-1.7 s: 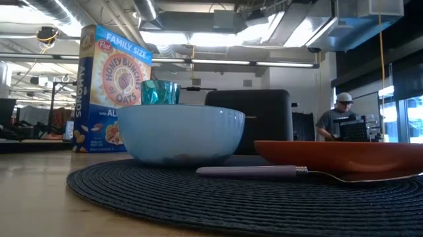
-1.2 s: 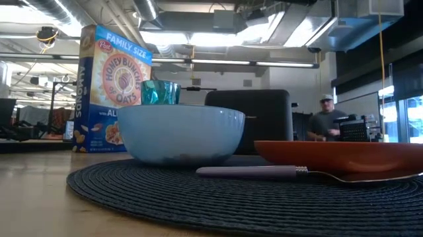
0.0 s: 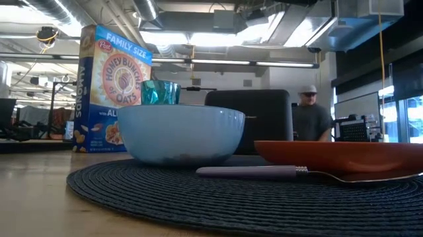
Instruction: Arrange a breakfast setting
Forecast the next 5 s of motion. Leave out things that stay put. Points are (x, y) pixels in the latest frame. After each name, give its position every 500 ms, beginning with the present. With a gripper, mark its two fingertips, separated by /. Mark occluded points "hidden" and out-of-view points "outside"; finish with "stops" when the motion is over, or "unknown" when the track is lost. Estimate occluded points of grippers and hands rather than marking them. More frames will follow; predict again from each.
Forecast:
red apple: hidden hidden hidden hidden hidden (180, 16) (200, 23) (235, 34) (269, 46) (282, 51) (283, 53)
robot's left gripper: outside outside outside outside outside outside (208, 17)/(208, 16) (241, 47)/(241, 47) (250, 43)/(250, 43) (258, 50)/(258, 50) (258, 50)/(258, 50)
robot's right gripper: outside outside/(273, 0) outside outside/(276, 4) (296, 17)/(297, 22) (307, 18)/(298, 32) (313, 2)/(291, 28) (294, 26)/(275, 50) (280, 37)/(266, 49) (278, 52)/(264, 61) (273, 56)/(264, 63)

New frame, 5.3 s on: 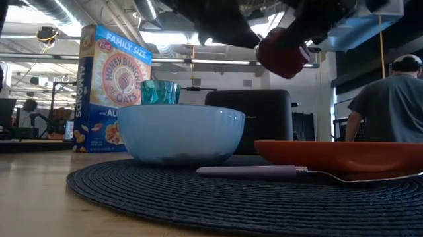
red apple: (283, 53) (333, 67) (364, 86) (384, 102) (387, 112) (390, 122) (391, 128) stops
robot's left gripper: (255, 47)/(258, 45) (248, 31)/(254, 29) (247, 35)/(253, 33) (246, 36)/(253, 35) (245, 38)/(252, 36) (245, 39)/(251, 37) (244, 40)/(251, 39) (242, 47)/(248, 46) (238, 51)/(244, 51) (235, 55)/(239, 57) (225, 63)/(229, 64)
robot's right gripper: (272, 47)/(264, 59) (333, 49)/(304, 69) (410, 65)/(348, 85) (400, 89)/(340, 104) (402, 110)/(340, 123) (409, 122)/(331, 135) (412, 74)/(336, 102) (362, 93)/(308, 118) (320, 74)/(284, 89) (382, 72)/(333, 84) outside/(381, 116)

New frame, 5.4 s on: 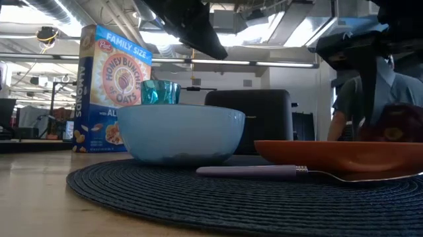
red apple: (393, 130) (395, 131) (395, 132) (390, 133) (386, 134) (386, 134) (386, 134) (385, 134) (387, 116) (380, 57) (384, 82)
robot's right gripper: outside/(371, 125) (418, 130)/(367, 123) outside/(389, 137) (408, 148)/(374, 140) outside/(406, 133) outside/(406, 133) outside/(417, 143) (418, 147)/(408, 146) (397, 124)/(396, 124) (367, 13)/(366, 13) (371, 57)/(371, 57)

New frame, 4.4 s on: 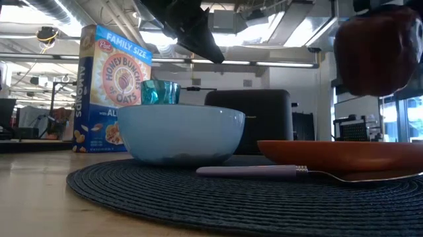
red apple: (379, 52) (383, 77) (388, 102) (392, 123) (394, 125) stops
teal faceted glass: (161, 116) (161, 116) (161, 116) (161, 116) (161, 116) (161, 116) (158, 116) (153, 117) (152, 117) (154, 117) (172, 110)
robot's left gripper: (220, 62)/(224, 63) (218, 62)/(222, 64) (218, 62)/(222, 64) (218, 62)/(222, 64) (202, 61)/(210, 62) (192, 68)/(197, 66) (181, 85)/(186, 81) (183, 75)/(187, 70) (168, 83)/(172, 81) (162, 92)/(166, 90) (169, 95)/(169, 95)
robot's right gripper: (365, 10)/(364, 10) (368, 45)/(368, 46) (372, 74)/(371, 74) (370, 78)/(356, 83) (338, 15)/(317, 35) (277, 10)/(279, 23) (274, 17)/(278, 27) (276, 23)/(278, 33) stops

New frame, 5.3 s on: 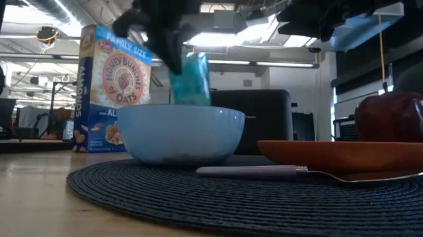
teal faceted glass: (192, 90) (224, 78) (240, 96) (242, 108) stops
spoon with purple handle: (308, 174) (308, 174) (308, 174) (308, 174) (308, 174) (308, 174) (308, 174) (308, 174) (303, 171) (304, 170) (296, 176)
robot's left gripper: (181, 76)/(180, 76) (216, 58)/(215, 58) (231, 73)/(231, 72) (234, 86)/(233, 85) (232, 72)/(227, 70) (230, 26)/(226, 16) (294, 68)/(304, 56) (286, 151)/(292, 153) (280, 164)/(285, 171) (276, 161)/(281, 170) (261, 181)/(265, 187)
robot's right gripper: (277, 20)/(279, 31) (281, 13)/(282, 25) (292, 18)/(292, 30) (293, 19)/(293, 31) (293, 21)/(293, 32) (296, 17)/(296, 29) (300, 15)/(300, 29) stops

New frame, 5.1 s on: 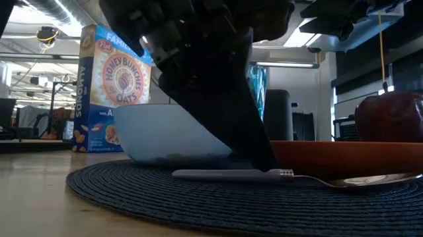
spoon with purple handle: (293, 177) (234, 174) stops
robot's left gripper: (255, 184)/(258, 191) (230, 155)/(230, 161) (245, 103)/(249, 99) (230, 26)/(235, 22) (184, 0)/outside (178, 28)/(180, 21) (183, 23)/(184, 16) (167, 21)/(166, 17) (143, 30)/(143, 30) (128, 45)/(128, 45) (120, 53)/(120, 53)
robot's right gripper: (300, 16)/(300, 29) (300, 16)/(300, 29) (300, 15)/(299, 28) (299, 15)/(298, 29) outside outside outside/(272, 4) outside (346, 7)/(346, 7) (338, 26)/(338, 26) (325, 38)/(325, 38)

